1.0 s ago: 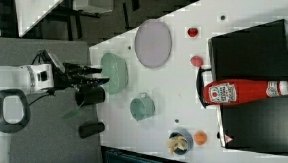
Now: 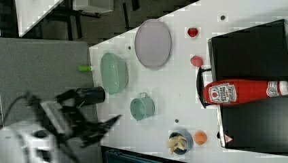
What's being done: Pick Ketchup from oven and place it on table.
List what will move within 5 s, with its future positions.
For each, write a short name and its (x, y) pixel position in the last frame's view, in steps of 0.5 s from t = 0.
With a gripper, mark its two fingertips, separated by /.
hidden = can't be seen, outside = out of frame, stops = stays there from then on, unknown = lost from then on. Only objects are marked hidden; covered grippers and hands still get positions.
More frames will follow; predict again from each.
red ketchup bottle: (246, 92) (246, 92) (246, 92) (247, 95) (242, 96) (222, 91) (203, 86) (150, 68) (135, 74) (141, 80) (158, 86)
black robot gripper: (94, 93)/(122, 115) (149, 83)/(167, 111) (204, 74)/(213, 107) (219, 80)/(224, 108) (222, 83)/(224, 108) (204, 79)/(207, 103) (187, 75)/(190, 98) (136, 63)/(144, 86) (125, 71)/(136, 86) (130, 76)/(141, 89) (143, 79)/(154, 92)

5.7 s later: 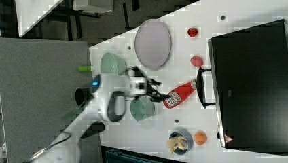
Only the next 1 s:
black robot gripper: (161, 84)/(171, 96) (130, 78)/(137, 94) (98, 72)/(104, 91)

